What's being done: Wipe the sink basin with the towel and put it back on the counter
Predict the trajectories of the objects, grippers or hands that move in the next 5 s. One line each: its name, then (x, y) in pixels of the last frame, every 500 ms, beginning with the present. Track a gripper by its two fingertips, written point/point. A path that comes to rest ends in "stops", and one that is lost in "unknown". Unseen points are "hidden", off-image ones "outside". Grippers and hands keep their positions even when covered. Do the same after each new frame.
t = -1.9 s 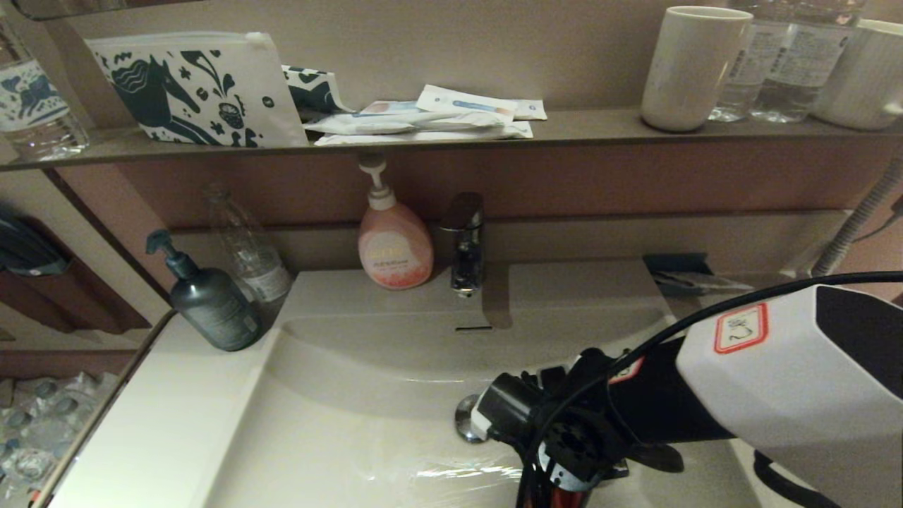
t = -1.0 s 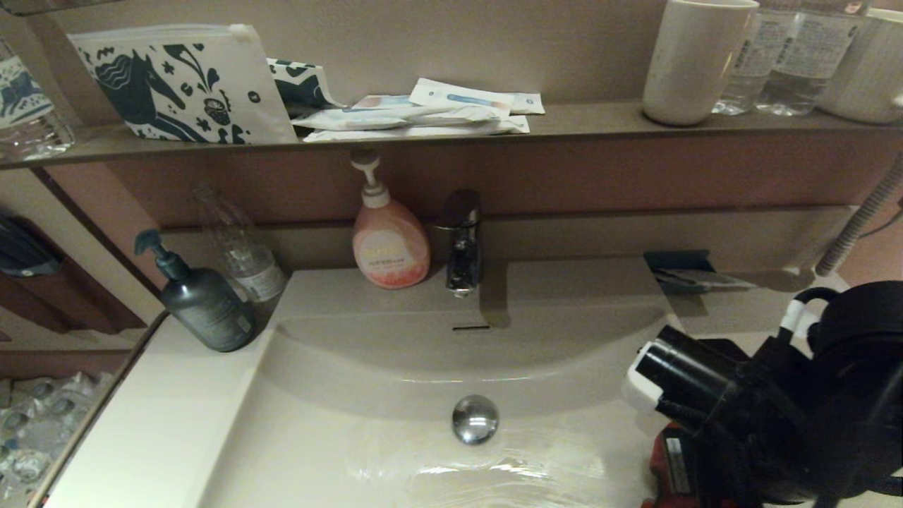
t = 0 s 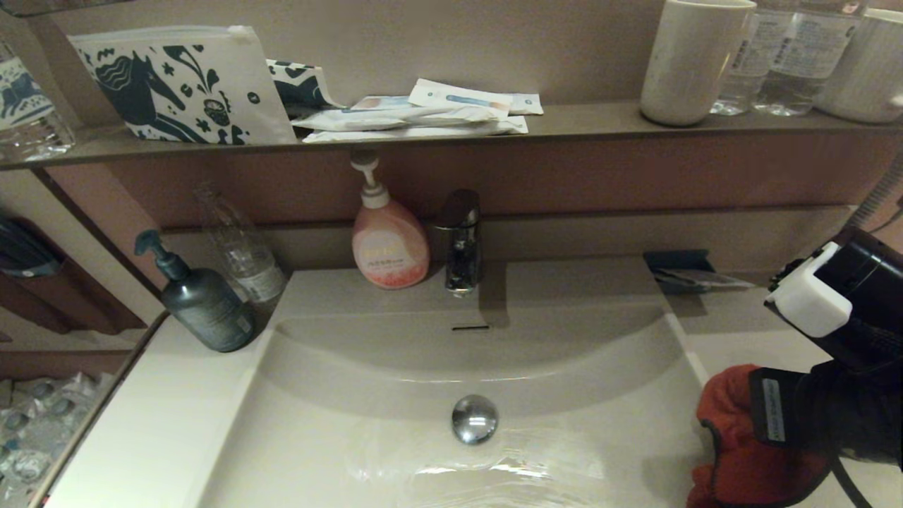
red towel: (752, 443) (726, 416) (680, 367) (619, 342) (558, 318) (512, 299) (526, 297) (556, 296) (619, 295) (602, 303) (547, 303)
robot's right gripper: (758, 420)/(763, 420) (727, 385)/(731, 386) (689, 340)/(692, 341) (644, 286)/(647, 287) (555, 260)/(558, 261) (497, 272)/(500, 272) (513, 279)/(516, 279) (565, 278)/(567, 278) (635, 285)/(638, 285) (607, 289)/(610, 289) (539, 288)/(541, 288)

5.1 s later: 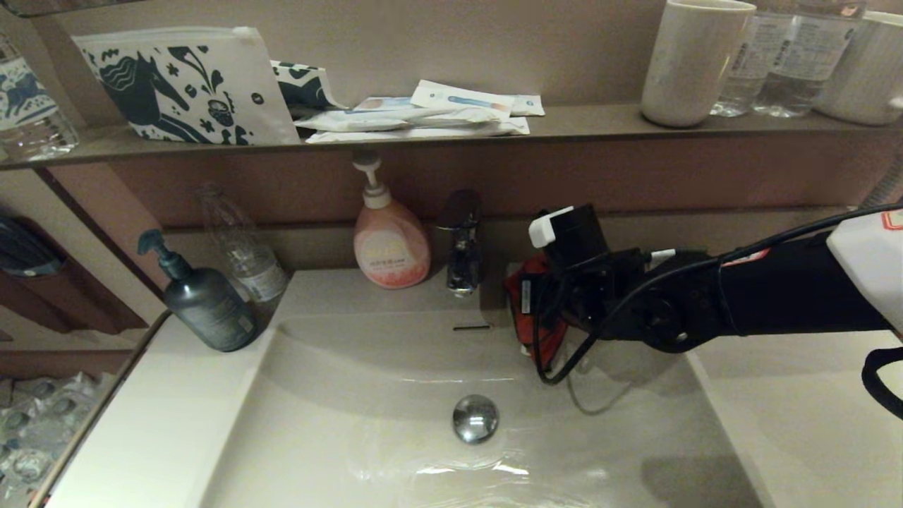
red towel: (539, 303) (613, 301) (722, 336) (842, 436) (813, 480) (798, 481) (772, 448) (776, 416) (827, 437) (847, 467) (810, 499)
robot's right gripper: (542, 286)/(545, 286) (610, 277)/(613, 277) (714, 299)/(718, 299) (864, 424)/(868, 424) (817, 475)/(821, 474) (797, 480)/(801, 479) (754, 424)/(757, 423) (759, 363)/(762, 364) (839, 373)/(842, 374) (856, 470)/(859, 470) outside

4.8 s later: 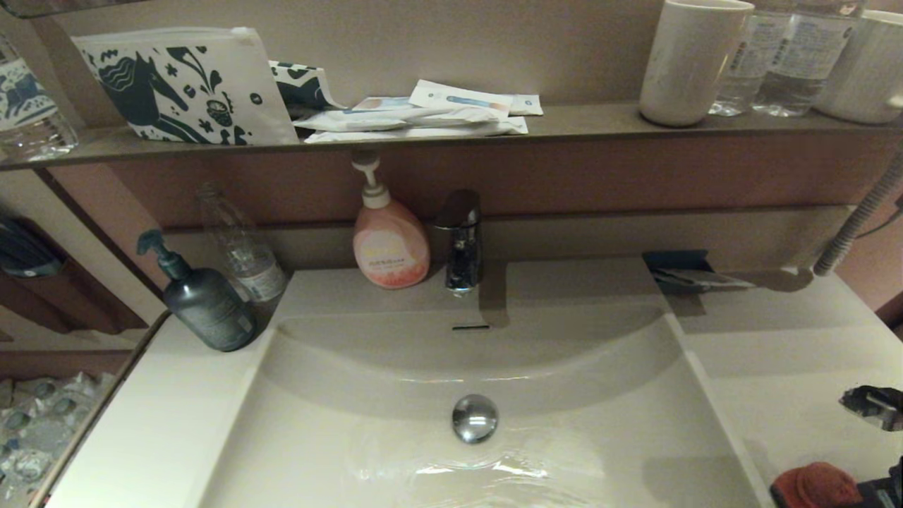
red towel: (821, 495) (793, 505) (786, 501) (779, 493) (765, 468) (737, 401) (745, 370) (799, 393) (842, 403) (828, 386) (815, 369)
robot's right gripper: outside outside outside outside (722, 458)/(723, 458) (706, 366)/(707, 366) (727, 336)/(729, 336) (800, 388)/(802, 388) (884, 377)/(887, 378) outside (844, 347)/(846, 347)

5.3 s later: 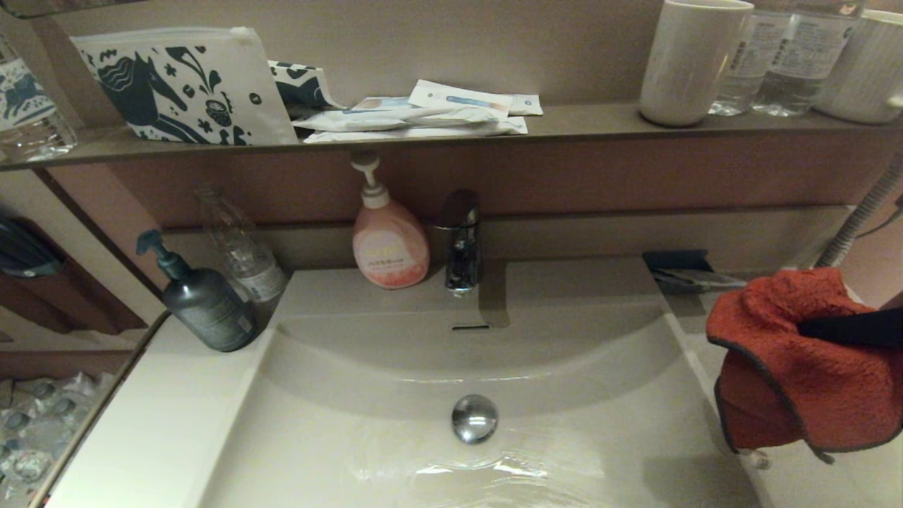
red towel: (807, 360) (731, 360) (650, 351) (569, 346) (513, 335) (457, 324) (420, 319) (398, 322) (374, 327) (354, 319) (328, 321)
robot's left gripper: outside outside outside outside (179, 471)/(180, 472) (244, 420)/(245, 420) (284, 403)/(294, 415) (305, 368)/(330, 389) (320, 355)/(350, 374) (328, 357)/(361, 378) (326, 346)/(362, 364)
robot's right gripper: (791, 328)/(793, 329) (706, 332)/(708, 331) (630, 322)/(632, 321) (547, 321)/(550, 321) (465, 299)/(468, 298) (421, 302)/(425, 302) (406, 295)/(410, 294) (376, 303)/(380, 303) (361, 308)/(365, 307) (339, 300)/(343, 299) (310, 308)/(315, 307)

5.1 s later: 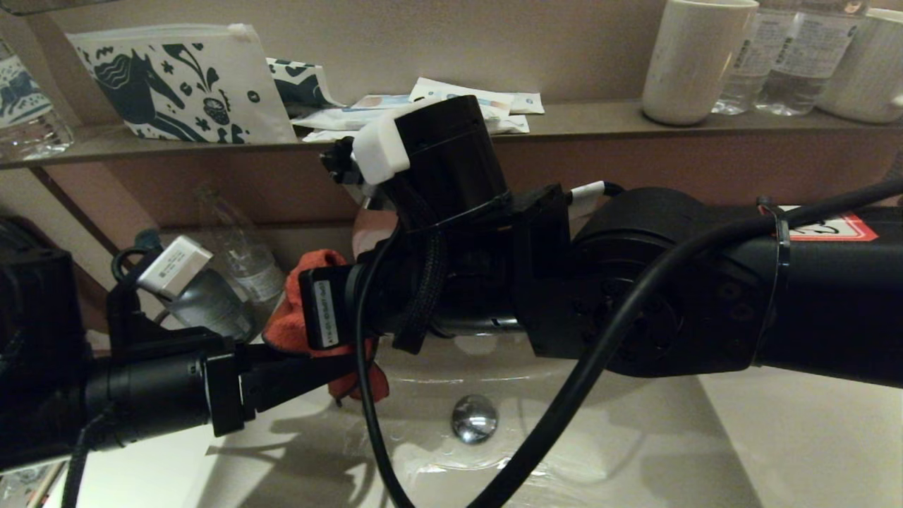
red towel: (325, 322) (320, 323) (327, 329) (341, 335) (343, 337) (349, 343) (346, 358) (334, 378) (320, 398) (299, 419) (273, 421)
robot's left gripper: (326, 345)/(362, 362) (330, 345)/(369, 362) (357, 334)/(389, 345) (382, 351)/(384, 351) (384, 352)/(386, 353) (384, 351)/(386, 352) (382, 348)/(384, 349) (370, 360)/(372, 361) (353, 388)/(355, 389) (333, 409)/(335, 410) (305, 398)/(308, 399)
robot's right gripper: (309, 305)/(314, 304) (299, 305)/(304, 305) (298, 306)/(303, 305) (300, 302)/(305, 301) (300, 301)/(305, 300) (318, 314)/(323, 313) (292, 315)/(364, 301) (327, 319)/(419, 304) (430, 328)/(477, 320) (614, 353)/(616, 353) outside

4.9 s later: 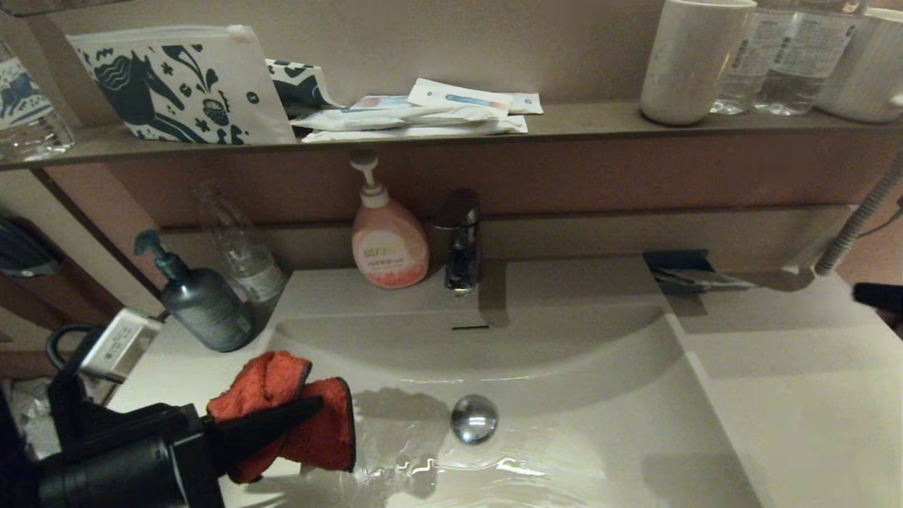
red towel: (282, 418) (251, 431) (243, 436) (232, 432) (218, 424) (199, 408) (180, 392) (191, 386) (264, 386) (308, 385) (315, 384)
robot's left gripper: (316, 400)/(318, 401) (283, 413)/(285, 414) (276, 417)/(278, 417) (262, 408)/(265, 408) (254, 407)/(257, 408) (244, 397)/(246, 398) (211, 368)/(214, 368) (215, 360)/(218, 361) (295, 378)/(297, 378) (350, 373)/(352, 373) (322, 371)/(324, 372)
robot's right gripper: (838, 290)/(840, 291) outside outside outside outside outside stops

